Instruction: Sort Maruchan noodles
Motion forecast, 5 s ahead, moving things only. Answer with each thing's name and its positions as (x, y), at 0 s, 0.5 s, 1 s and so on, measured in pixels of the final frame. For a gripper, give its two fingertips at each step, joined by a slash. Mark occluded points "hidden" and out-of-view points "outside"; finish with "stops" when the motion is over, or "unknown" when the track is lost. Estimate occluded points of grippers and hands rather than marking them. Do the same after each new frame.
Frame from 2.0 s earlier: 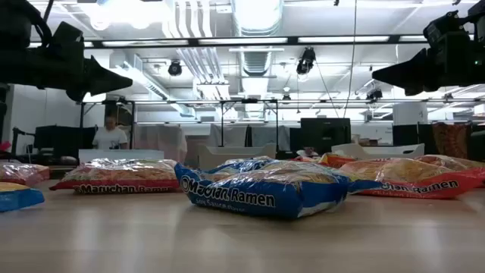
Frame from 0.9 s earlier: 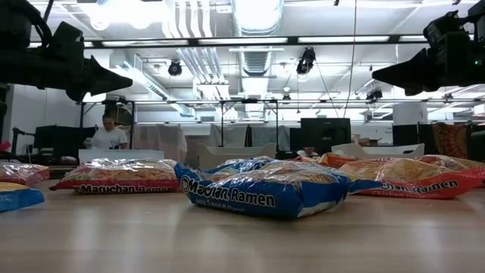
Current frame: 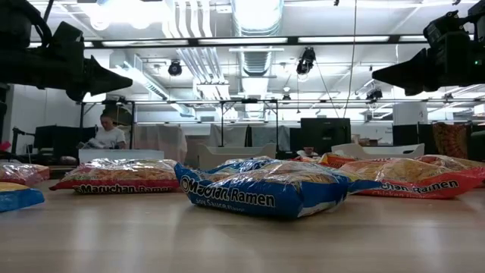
robot's left gripper: (130, 85)/(131, 84) (130, 84)/(131, 84) (131, 76)/(132, 74) (129, 60)/(129, 57) (131, 44)/(131, 41) (152, 44)/(152, 40) (188, 52)/(188, 48) (203, 93)/(203, 91) (229, 137)/(230, 136) (233, 176)/(233, 176) (206, 159)/(205, 159)
robot's right gripper: (373, 89)/(373, 89) (373, 88)/(373, 88) (378, 80)/(378, 80) (382, 28)/(382, 28) (350, 55)/(350, 55) (306, 54)/(306, 54) (288, 76)/(288, 76) (287, 107)/(287, 107) (286, 116)/(286, 116) (285, 122)/(285, 122) (284, 121)/(284, 121)

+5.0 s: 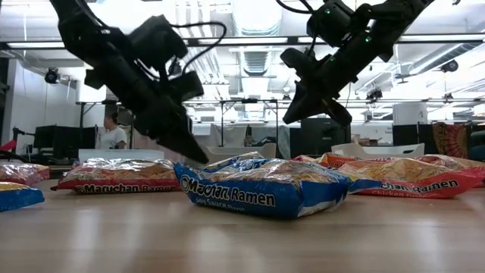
blue ramen packet: (239, 167) (239, 167) (239, 167) (238, 165) (238, 165) (238, 165) (237, 165) (232, 162) (229, 158) (231, 138) (260, 102)
robot's left gripper: (206, 159)/(205, 159) (208, 148)/(207, 148) (204, 166)/(204, 166) (203, 181)/(202, 181) (202, 182)/(201, 182) (201, 182)/(201, 183) (202, 182)/(202, 182) (202, 181)/(202, 182) (203, 181)/(202, 181) (200, 145)/(200, 145) (201, 67)/(201, 66)
robot's right gripper: (284, 121)/(284, 121) (279, 117)/(287, 125) (272, 108)/(288, 125) (256, 118)/(272, 137) (239, 136)/(256, 152) (246, 146)/(264, 159) (245, 148)/(262, 163) (223, 146)/(237, 168) (227, 155)/(230, 160) (229, 121)/(229, 122) (259, 82)/(260, 82)

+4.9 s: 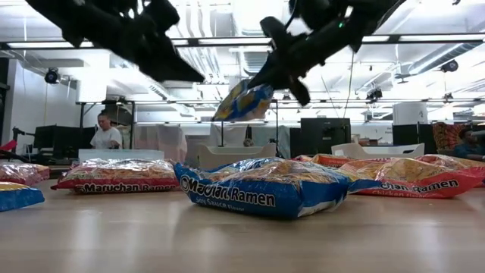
blue ramen packet: (244, 102) (322, 104) (362, 118) (363, 125) (355, 131) (357, 139) (358, 148) hidden hidden hidden hidden
orange ramen packet: (341, 165) (341, 165) (341, 165) (341, 165) (341, 165) (341, 165) (341, 165) (341, 165) (341, 165) (341, 165) (326, 166)
robot's left gripper: (202, 78)/(201, 77) (201, 56)/(200, 54) (202, 61)/(202, 59) (202, 62)/(201, 61) (202, 62)/(201, 61) (202, 62)/(201, 61) (201, 62)/(201, 61) (201, 62)/(201, 61) (201, 62)/(201, 61) (201, 63)/(201, 60) (220, 56)/(220, 53)
robot's right gripper: (251, 87)/(251, 88) (332, 88)/(332, 88) (358, 106)/(358, 106) (357, 115)/(357, 115) (349, 116)/(349, 116) (354, 124)/(354, 124) (349, 131)/(353, 129) (337, 119)/(339, 118) (317, 100)/(319, 101) (327, 138)/(329, 138) (315, 161)/(317, 162)

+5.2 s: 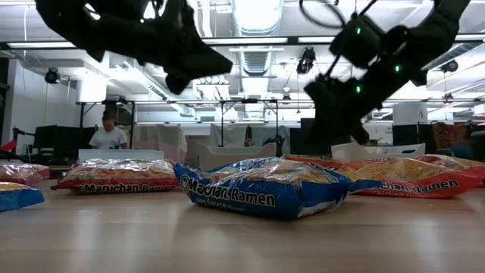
orange ramen packet: (315, 166) (315, 166) (315, 166) (316, 167) (297, 148) (272, 124) (242, 109) (196, 125) (149, 141) (124, 149) (133, 146)
white plastic bin: (121, 162) (121, 162) (121, 162) (121, 162) (121, 162) (121, 162) (121, 162) (121, 162) (121, 162) (125, 162) (133, 162)
robot's left gripper: (230, 69)/(231, 67) (254, 95)/(256, 90) (272, 137)/(281, 137) (281, 151)/(290, 153) (285, 164)/(291, 166) (290, 136)/(290, 136) (220, 72)/(220, 72) (138, 95)/(138, 95) (125, 135)/(125, 135) (131, 132)/(131, 132) (145, 132)/(145, 133)
robot's right gripper: (301, 144)/(302, 145) (301, 66)/(302, 68) (309, 66)/(309, 67) stops

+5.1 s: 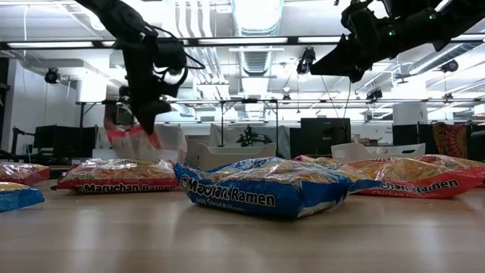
orange ramen packet: (134, 146) (131, 156) stops
red ramen packet: (134, 172) (134, 172) (134, 172) (134, 172) (134, 172) (134, 172) (134, 172) (137, 172) (155, 171) (174, 171) (174, 171)
robot's left gripper: (147, 133)/(148, 134) (156, 109)/(158, 111) (163, 88)/(161, 87) (152, 110)/(149, 110) (153, 127)/(151, 127) (154, 132)/(153, 133) (135, 146)/(132, 150) (132, 157)/(131, 159) (157, 167)/(157, 168) (168, 146)/(167, 147) (136, 154)/(135, 155)
robot's right gripper: (310, 69)/(310, 70) (312, 74)/(312, 76) (305, 63)/(306, 66) (332, 113)/(334, 114) (311, 114)/(312, 115) (334, 102)/(335, 105) (303, 98)/(304, 100) (276, 83)/(282, 90) (276, 89)/(283, 97) (270, 99)/(278, 105) (236, 131)/(243, 137)

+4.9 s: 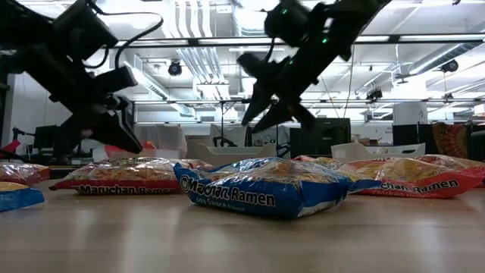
red ramen packet: (174, 171) (174, 171) (175, 171) (178, 171) (181, 171) (181, 169) (181, 167) (183, 160) (197, 130) (229, 94) (247, 112)
red ramen packet: (119, 177) (119, 177) (120, 177) (123, 177) (125, 177) (128, 177) (132, 177) stops
robot's left gripper: (138, 150)/(138, 151) (138, 162)/(137, 163) (138, 172)/(137, 173) (139, 181)/(138, 183) (145, 174)/(144, 175) (145, 178)/(145, 179) (151, 181)/(151, 182) (152, 175)/(152, 176) (153, 133)/(152, 134) (157, 72)/(157, 72) (154, 47)/(155, 48)
robot's right gripper: (242, 127)/(250, 133) (216, 139)/(224, 145) (219, 143)/(220, 144) (213, 142)/(228, 153) (206, 158)/(226, 174) (197, 156)/(215, 174) (182, 151)/(192, 168) (186, 154)/(186, 155) (202, 105)/(202, 106) (234, 71)/(234, 71) (250, 91)/(250, 91)

